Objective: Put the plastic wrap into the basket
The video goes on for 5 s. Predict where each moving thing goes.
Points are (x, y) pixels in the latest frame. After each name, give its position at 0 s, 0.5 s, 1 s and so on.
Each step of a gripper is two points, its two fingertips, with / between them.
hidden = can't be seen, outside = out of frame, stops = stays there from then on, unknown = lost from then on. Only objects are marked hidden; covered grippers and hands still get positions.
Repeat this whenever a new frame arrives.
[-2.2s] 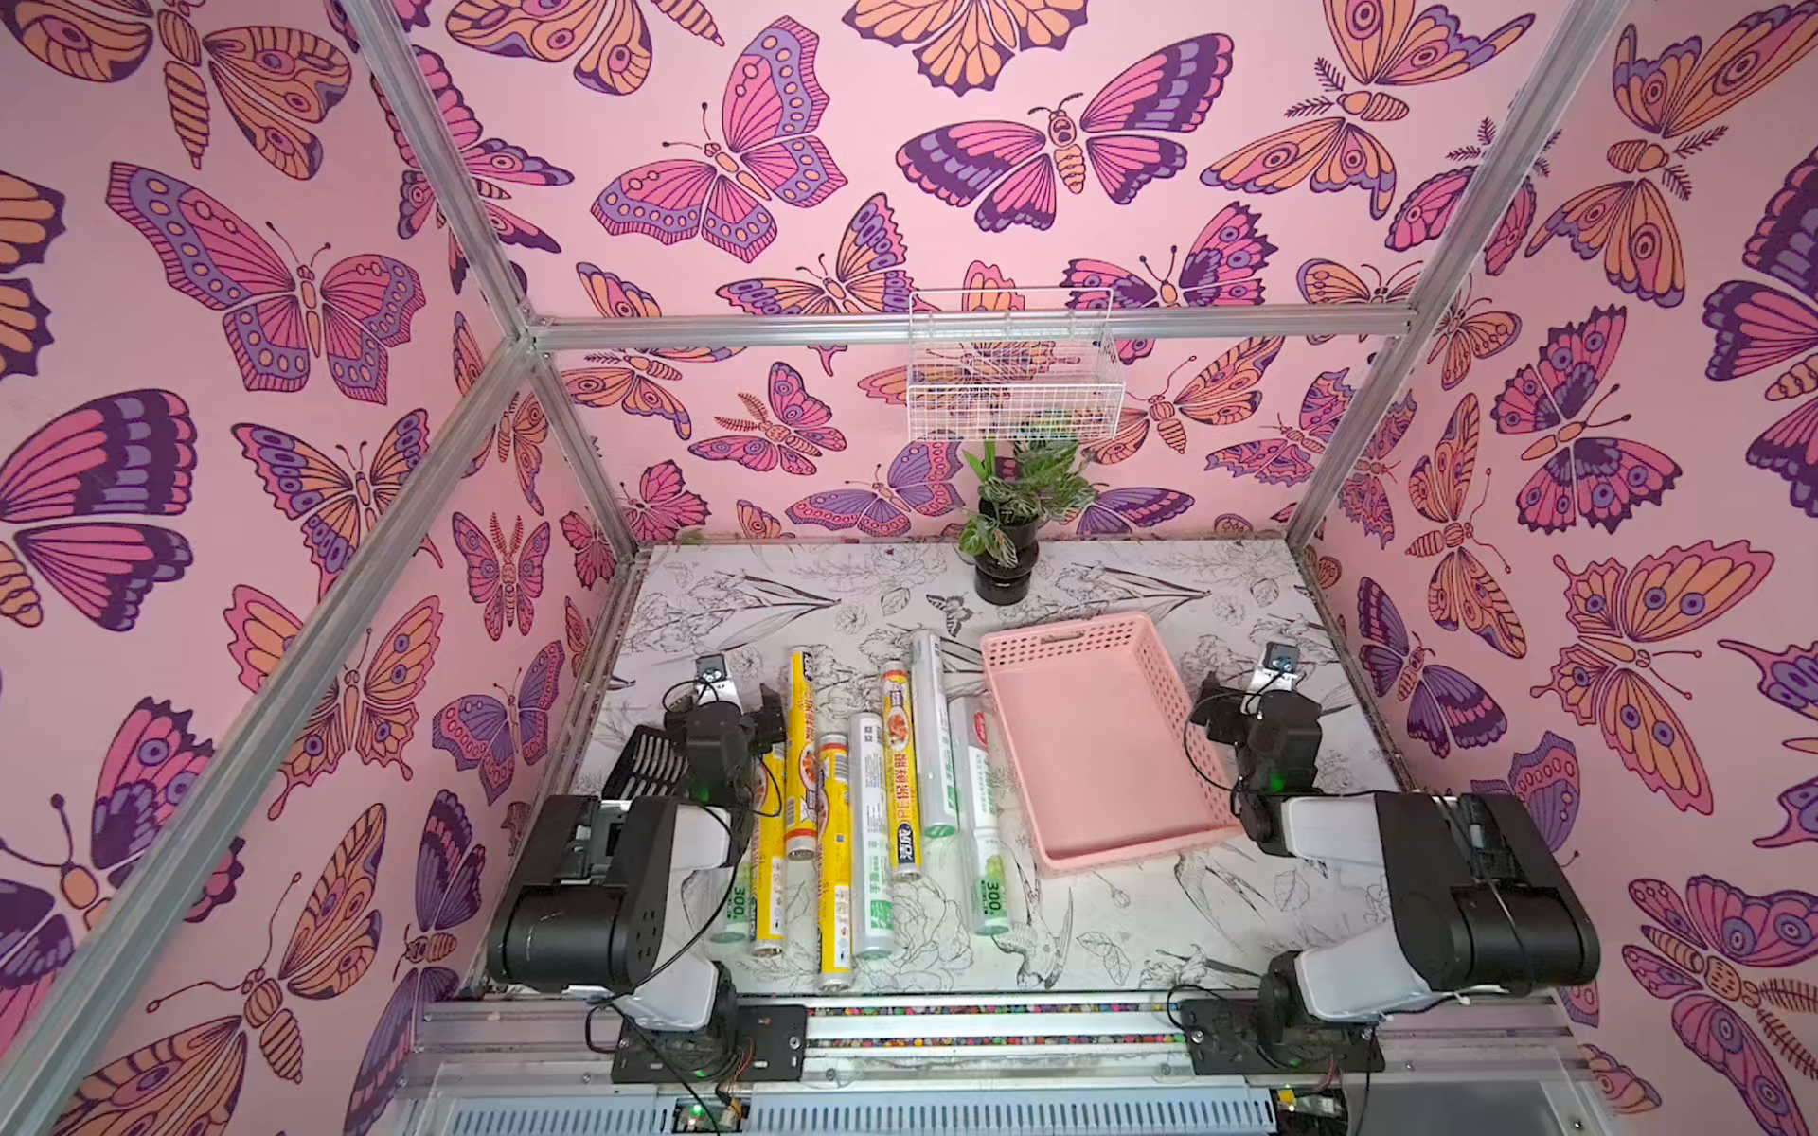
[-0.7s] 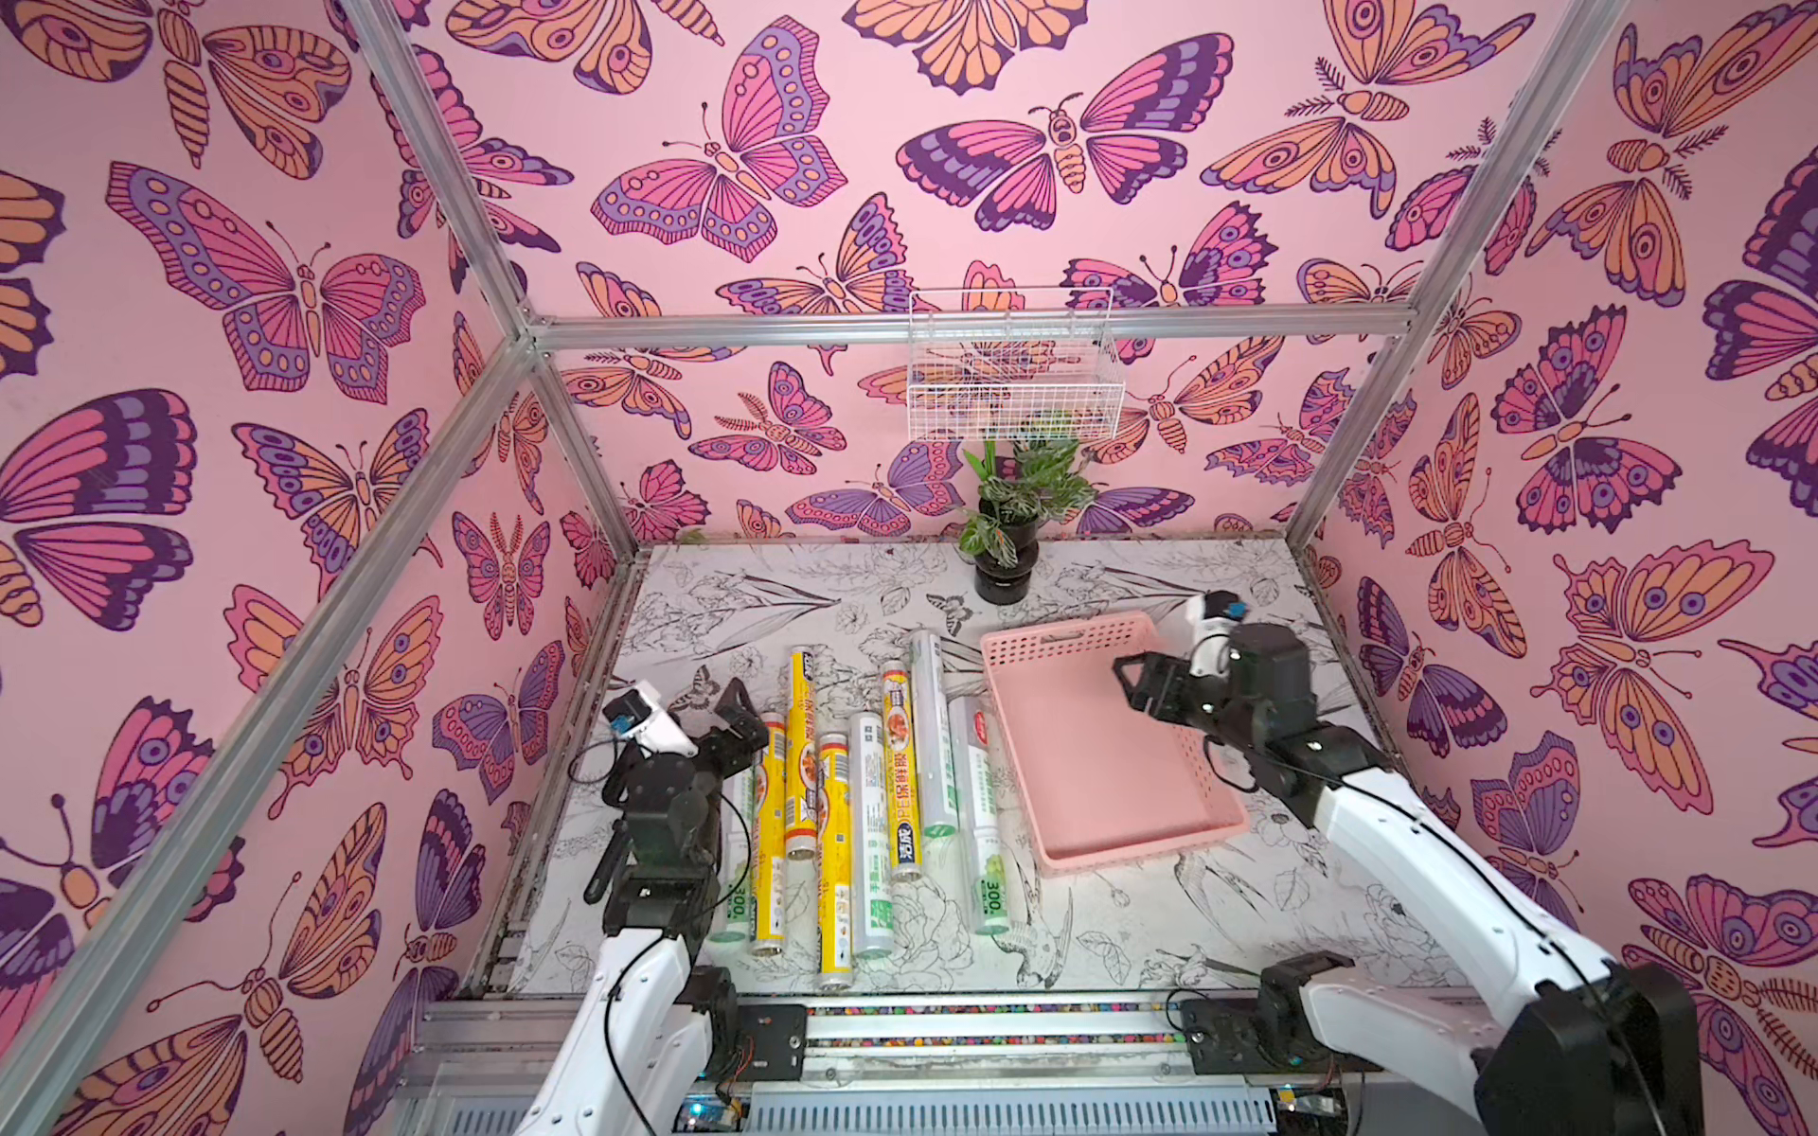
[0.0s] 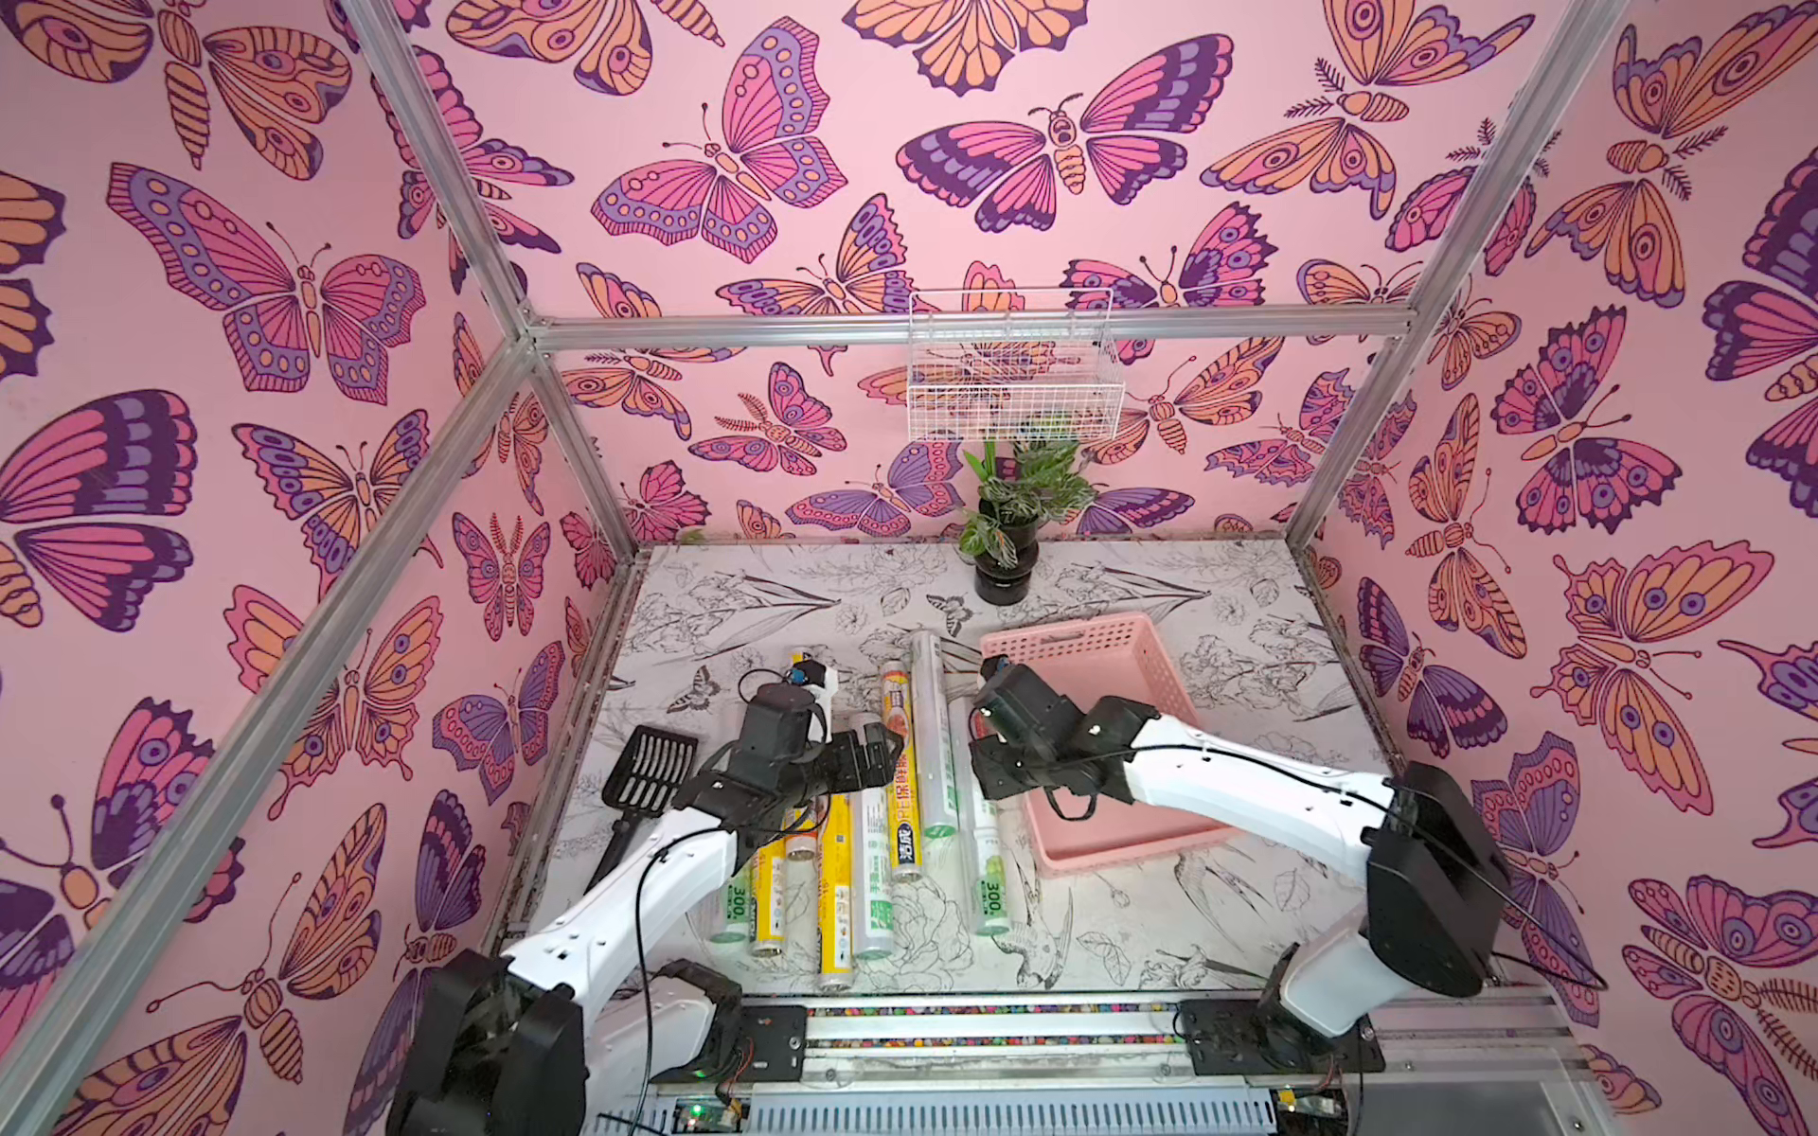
white plastic wrap roll with green label: (977, 812) (977, 812) (977, 812) (978, 812) (981, 812) (987, 809) (999, 792) (1049, 748) (1146, 708) (1173, 711) (1167, 706)
robot's left gripper: (838, 749)/(899, 740) (874, 771)/(928, 765) (880, 782)/(931, 777) (872, 791)/(924, 785) (863, 785)/(917, 779) (860, 783)/(914, 778) (861, 772)/(916, 765) (901, 743)/(956, 742) (994, 723)/(1049, 724) (1032, 727)/(1088, 720) (1043, 720)/(1099, 710)
robot's right gripper: (975, 767)/(1015, 755) (960, 787)/(994, 777) (961, 788)/(994, 782) (958, 790)/(995, 786) (958, 796)/(999, 792) (961, 801)/(997, 797) (967, 778)/(1004, 773) (987, 737)/(1022, 727) (1133, 685)/(1169, 689) stops

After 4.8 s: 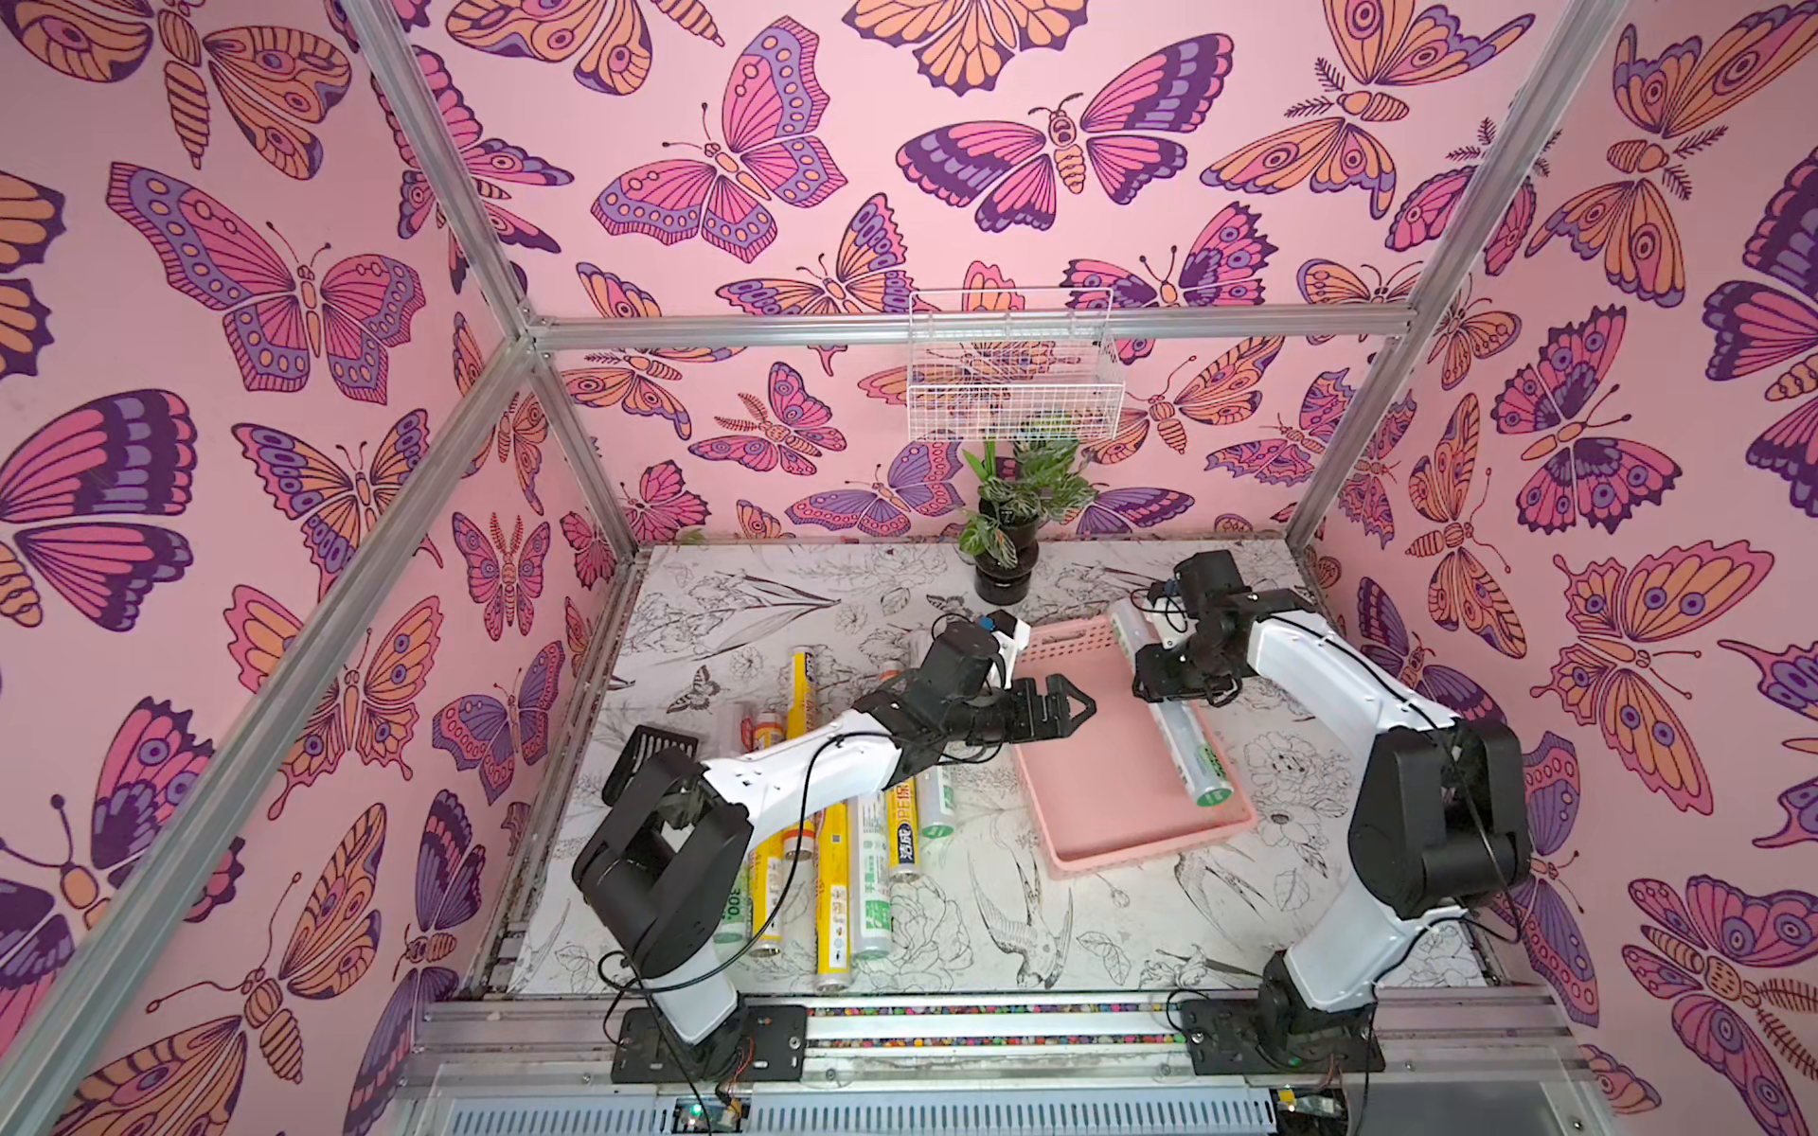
robot's left gripper: (1040, 718)/(1096, 709) (1047, 714)/(1104, 705) (1050, 715)/(1106, 706) (1051, 717)/(1107, 708) (1052, 717)/(1107, 709) (1005, 716)/(1067, 711) (905, 722)/(967, 706) (852, 731)/(912, 705) (843, 739)/(901, 709) stops
robot's right gripper: (1133, 691)/(1166, 689) (1130, 707)/(1162, 703) (1137, 712)/(1169, 705) (1142, 713)/(1178, 704) (1150, 703)/(1183, 693) (1135, 679)/(1167, 683) (1023, 703)/(1051, 706) (946, 711)/(977, 708) (928, 716)/(960, 712) stops

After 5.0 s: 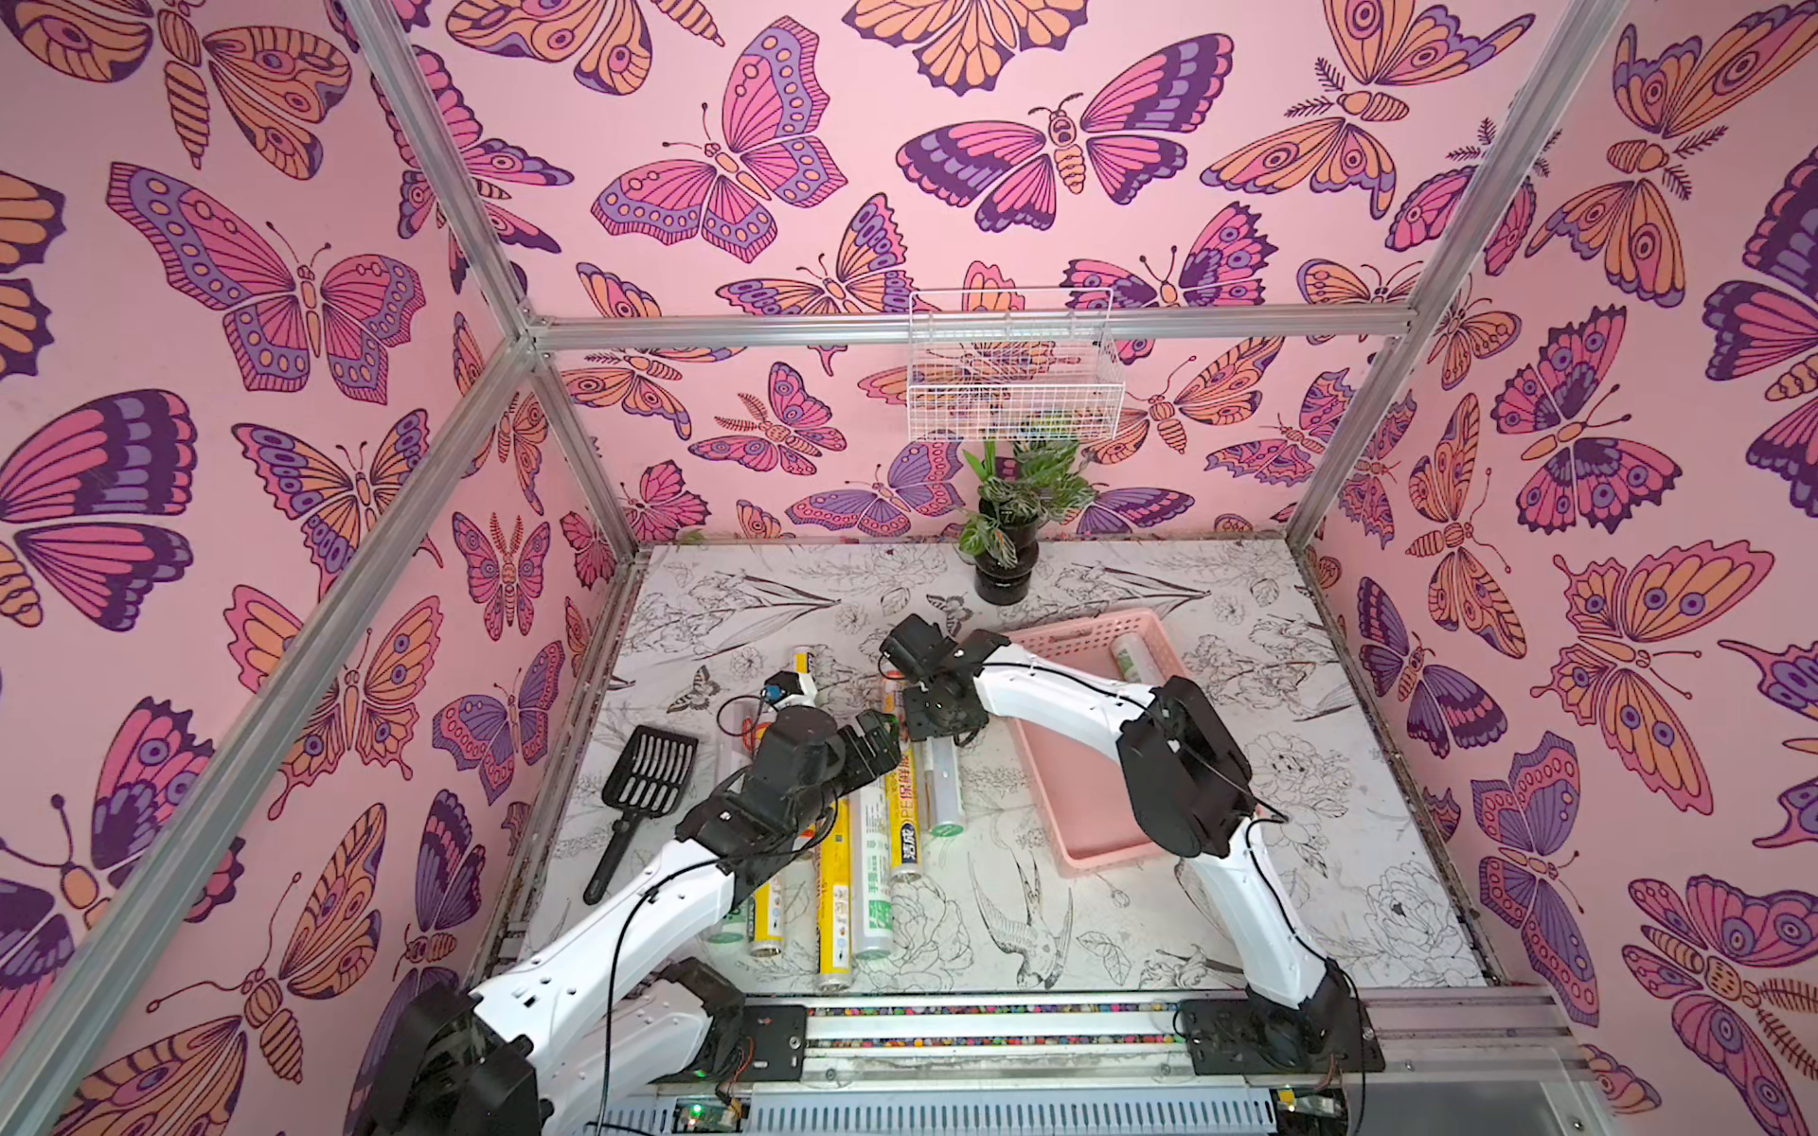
white plastic wrap roll with green and red label: (937, 733) (940, 733) (966, 744) (1008, 723) (1128, 705) (1150, 707) (1142, 727) stops
robot's left gripper: (834, 750)/(893, 719) (832, 750)/(890, 719) (842, 752)/(900, 722) (883, 734)/(942, 711) (976, 725)/(1038, 715) (1021, 725)/(1083, 719) stops
robot's right gripper: (917, 726)/(953, 719) (921, 729)/(955, 722) (947, 738)/(980, 731) (975, 721)/(1009, 714) (1103, 693)/(1138, 693) (1121, 700)/(1155, 697) (1111, 720)/(1143, 713) (1114, 719)/(1146, 712) (1115, 730)/(1147, 722) (1117, 729)/(1151, 719) (1119, 720)/(1154, 708)

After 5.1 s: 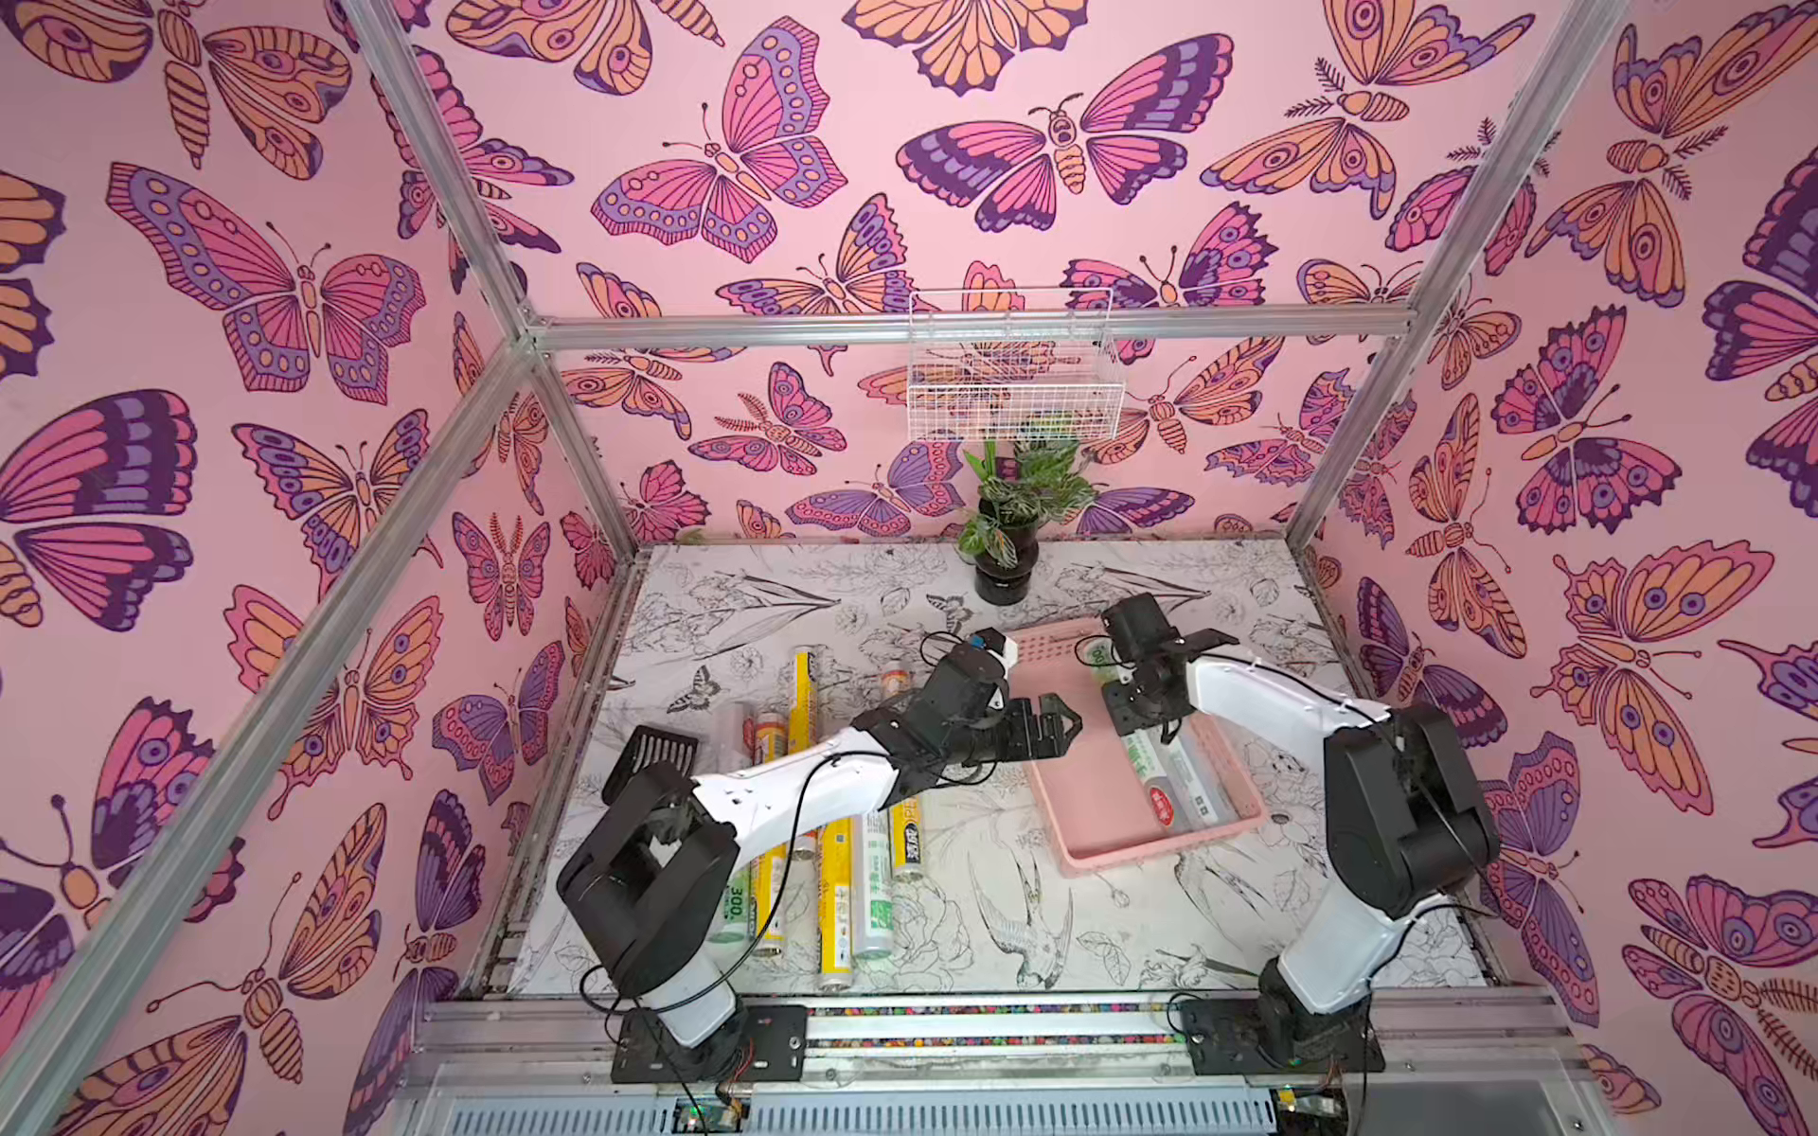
yellow plastic wrap roll: (900, 770) (900, 770) (900, 770) (900, 770) (900, 770) (906, 770) (925, 768) (946, 764) (991, 719) (1115, 690) (1125, 725)
robot's left gripper: (1019, 731)/(1081, 724) (968, 726)/(1031, 715) (861, 748)/(919, 727) (838, 765)/(898, 741) (840, 768)/(900, 744) (838, 772)/(899, 747) (842, 769)/(903, 744) (843, 768)/(904, 743) (884, 749)/(945, 728) (986, 732)/(1050, 723) (1018, 737)/(1082, 733)
robot's right gripper: (1120, 716)/(1156, 704) (1099, 681)/(1133, 684) (979, 714)/(1007, 714) (918, 744)/(945, 744) (895, 752)/(923, 750) (892, 755)/(920, 753) (913, 764)/(945, 758) (927, 765)/(954, 760) (970, 719)/(998, 714) (1095, 685)/(1123, 685) (1096, 719)/(1124, 716)

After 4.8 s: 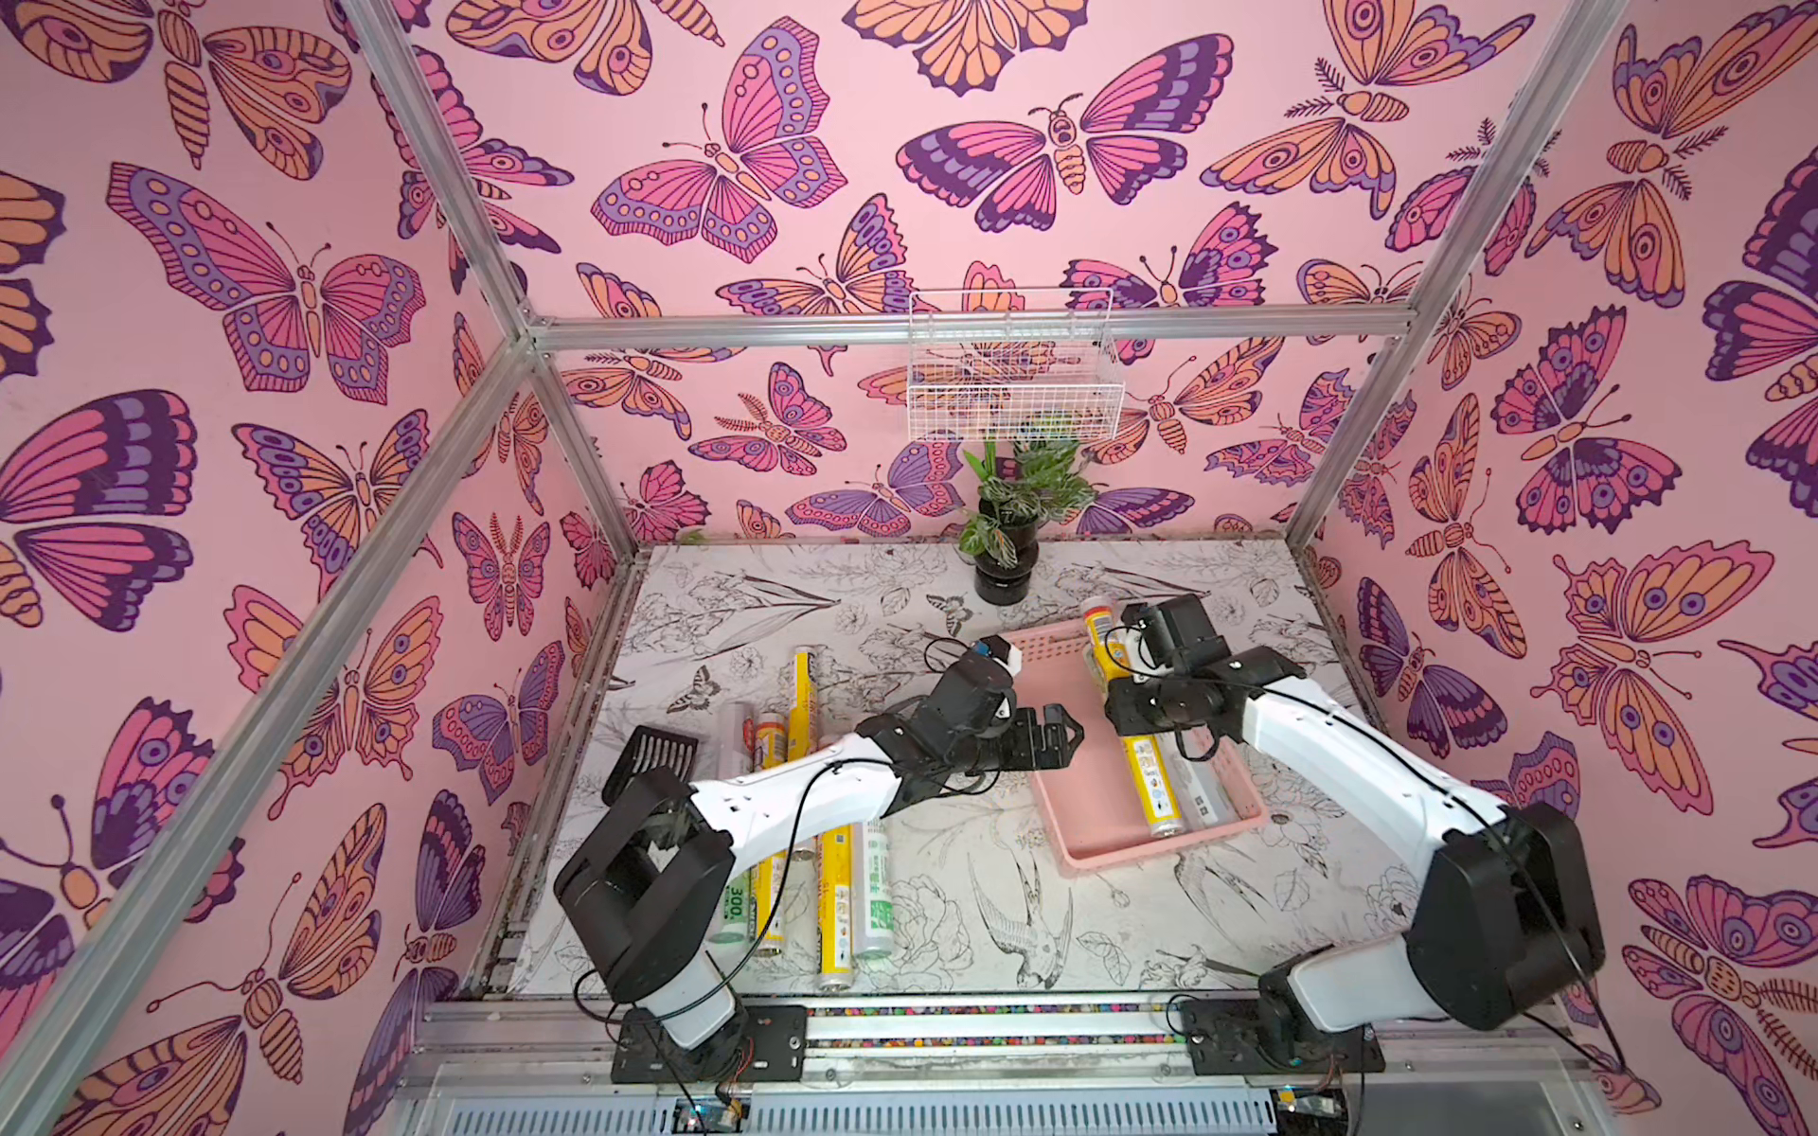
robot's left gripper: (1019, 738)/(1083, 733) (1016, 738)/(1080, 733) (1013, 736)/(1077, 730) (1011, 734)/(1075, 729) (1010, 735)/(1074, 730) (978, 737)/(1043, 730) (874, 758)/(940, 742) (805, 785)/(873, 759) (787, 790)/(856, 762) stops
robot's right gripper: (1106, 711)/(1134, 708) (1089, 732)/(1115, 728) (1094, 740)/(1120, 735) (1095, 740)/(1124, 731) (1097, 728)/(1129, 718) (1093, 706)/(1127, 702) (1010, 721)/(1040, 720) (904, 772)/(935, 766) (859, 805)/(895, 796) stops

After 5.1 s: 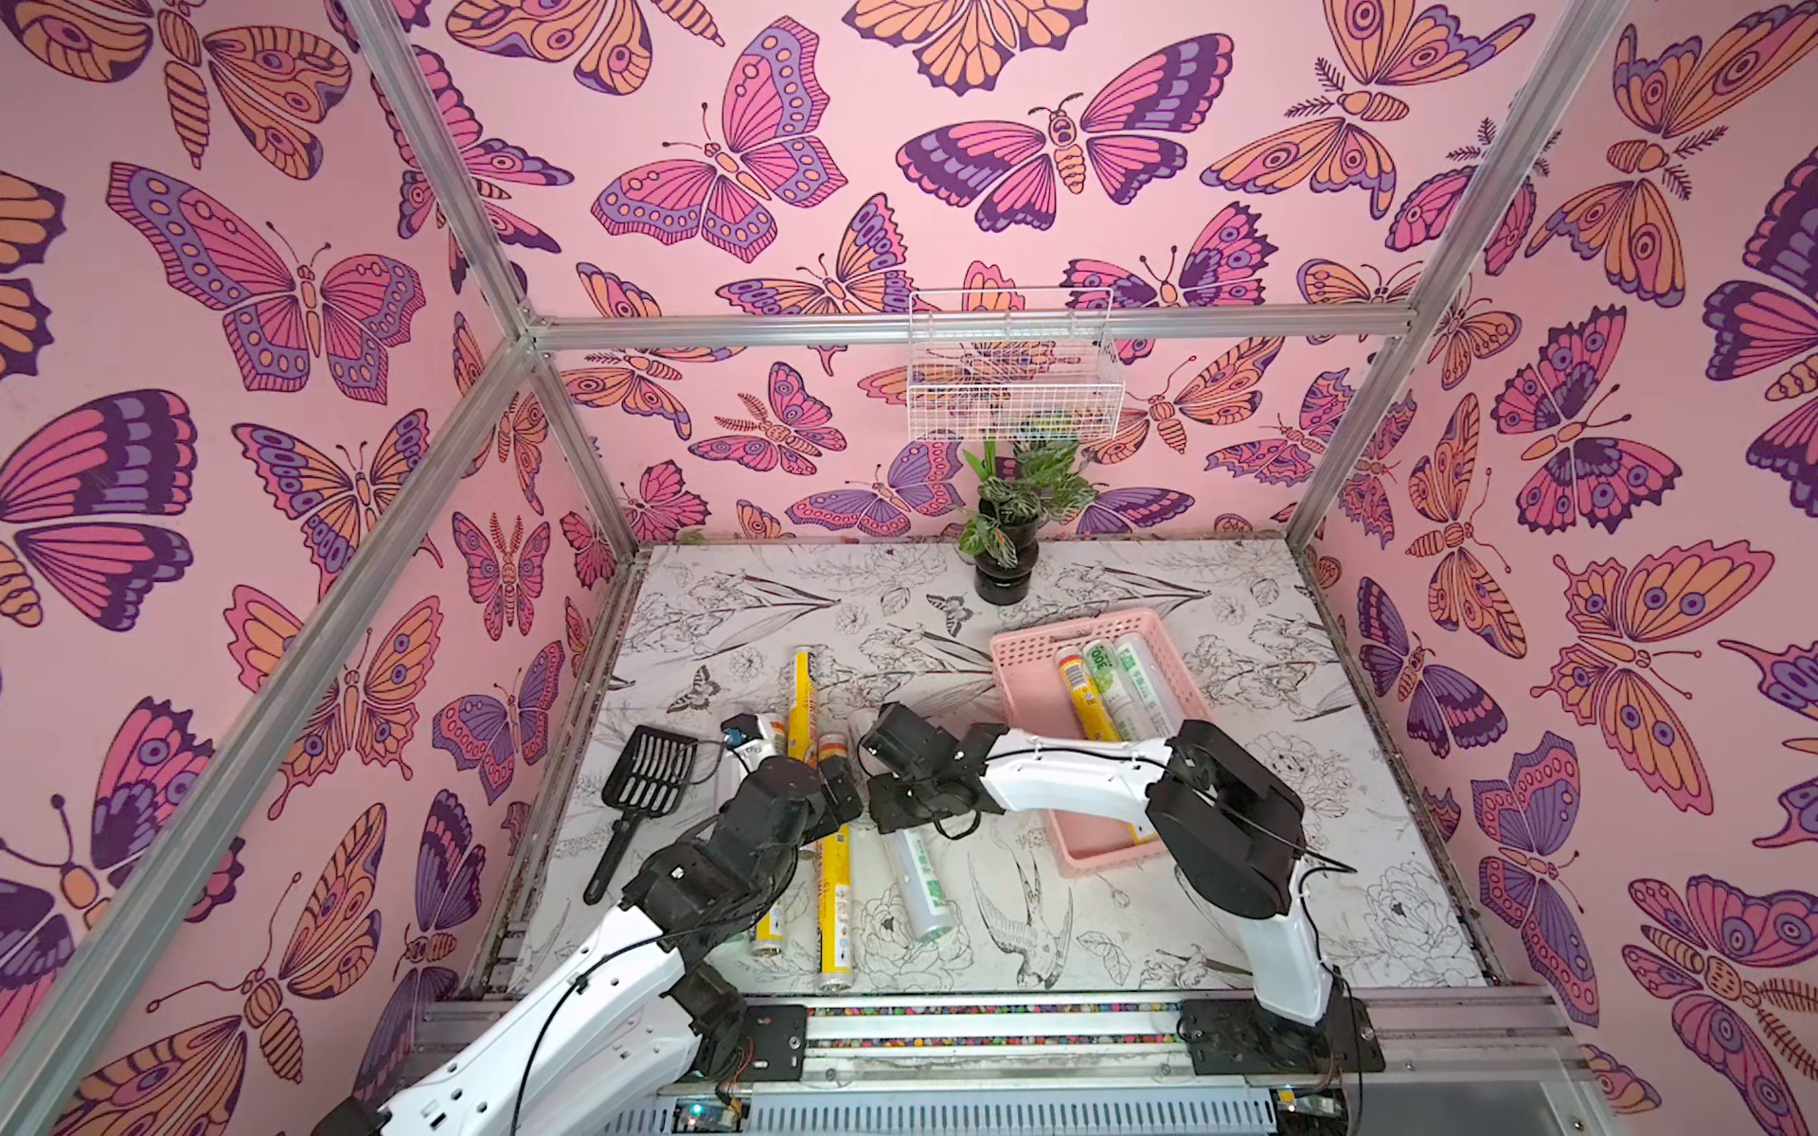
white plastic wrap roll with green print: (900, 824) (912, 818) (943, 821) (963, 758) (1051, 724) (1088, 719) (1094, 727) (1094, 737) (1094, 743) stops
robot's left gripper: (775, 793)/(844, 762) (776, 794)/(845, 763) (788, 789)/(854, 756) (838, 749)/(899, 720) (910, 710)/(972, 688) (979, 721)/(1042, 704) stops
robot's right gripper: (872, 813)/(907, 804) (885, 814)/(919, 804) (916, 812)/(949, 800) (935, 754)/(969, 745) (1020, 715)/(1053, 713) (1061, 704)/(1094, 706) (1064, 720)/(1096, 716) (1060, 739)/(1092, 733) (1069, 734)/(1101, 727) stops

